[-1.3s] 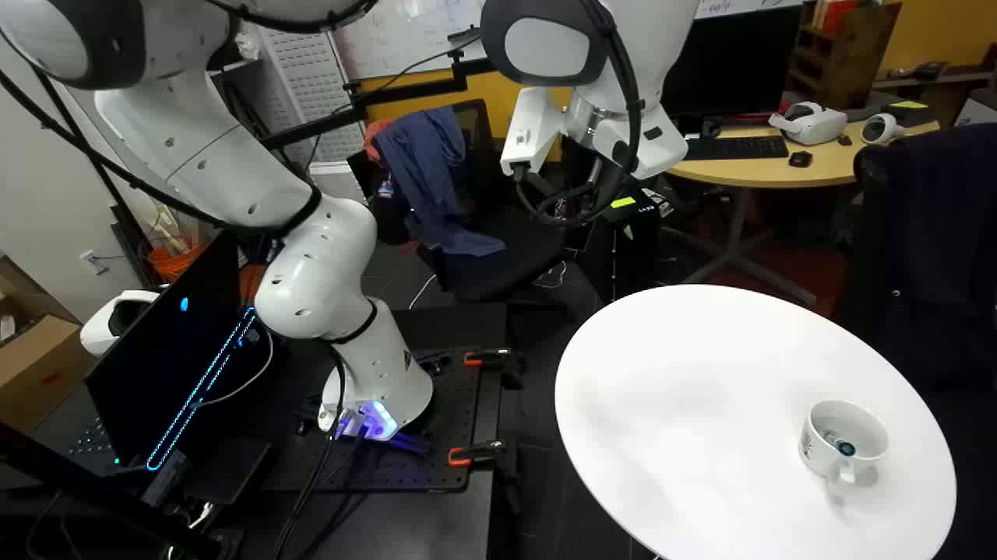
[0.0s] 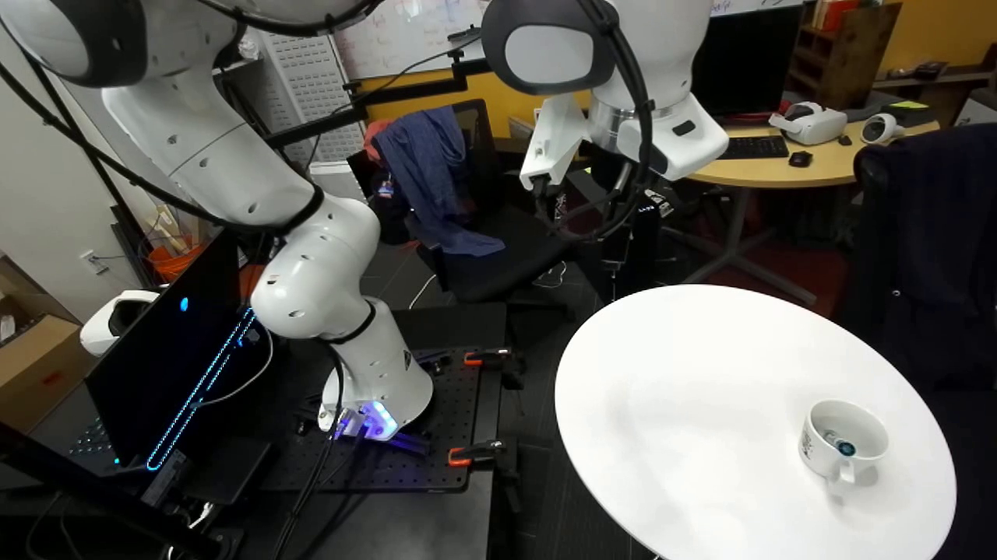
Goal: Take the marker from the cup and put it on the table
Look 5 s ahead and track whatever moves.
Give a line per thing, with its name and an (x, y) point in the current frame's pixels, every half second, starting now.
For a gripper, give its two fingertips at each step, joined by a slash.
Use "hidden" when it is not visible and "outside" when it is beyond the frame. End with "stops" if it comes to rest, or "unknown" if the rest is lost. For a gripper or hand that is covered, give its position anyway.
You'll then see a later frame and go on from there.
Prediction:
gripper: (613, 265)/(617, 218) (661, 306)/(667, 254) (692, 364)/(689, 310) (747, 421)/(708, 365) (820, 413)/(743, 368) (859, 408)/(771, 370) (854, 423)/(770, 385) (853, 424)/(769, 386) (852, 423)/(771, 385) (868, 425)/(785, 388) (874, 430)/(797, 396)

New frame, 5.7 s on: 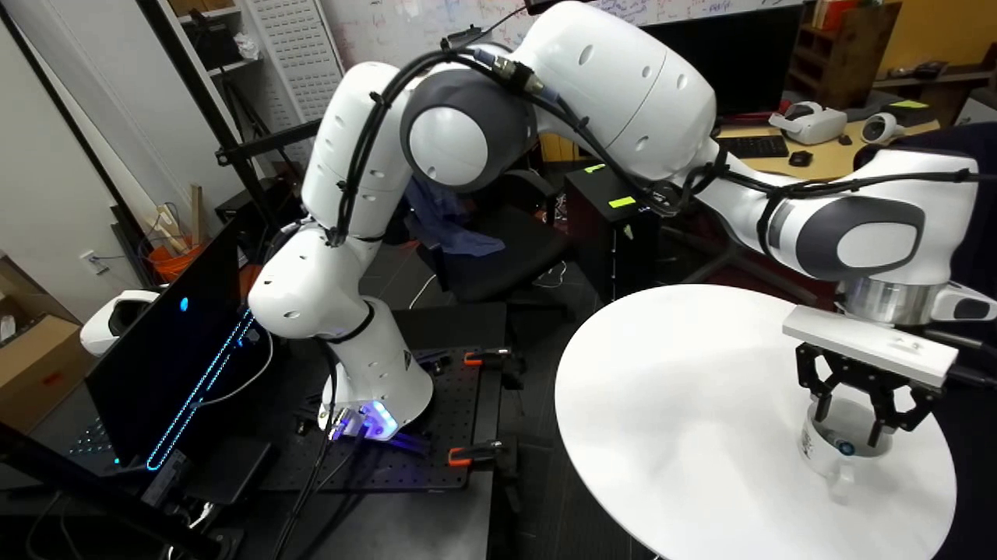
teal marker: (838, 442) (838, 442) (839, 442) (841, 443) (845, 443) (849, 442) (853, 442) (856, 427) (854, 406) (845, 364) (822, 338)
white cup: (843, 443) (843, 443) (843, 443) (843, 443) (848, 446) (855, 450) stops
gripper: (874, 442)/(823, 420) (872, 444)/(824, 422) (864, 448)/(829, 432) (863, 453)/(829, 436) (855, 451)/(839, 443) (857, 451)/(841, 443) (862, 448)/(846, 440) (868, 433)/(851, 426) (862, 408)/(845, 401) (858, 366)/(840, 361) (832, 320)/(817, 317)

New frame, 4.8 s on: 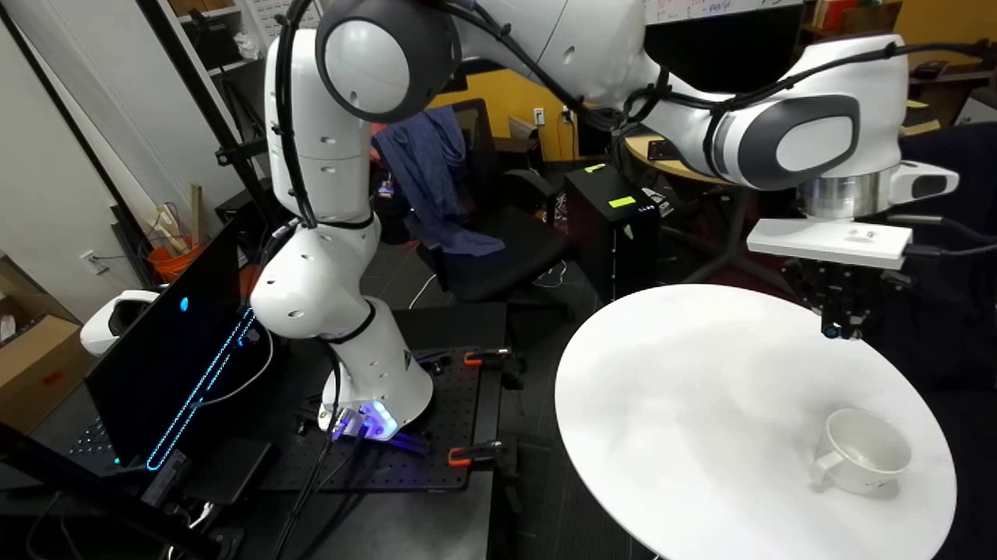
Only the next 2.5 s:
teal marker: (838, 333) (797, 345) (757, 357) (724, 369) stops
gripper: (848, 335)/(832, 332) (801, 312)/(788, 310) (755, 338)/(744, 335) (751, 353)/(722, 345) (769, 361)/(713, 345) (769, 344)/(711, 328)

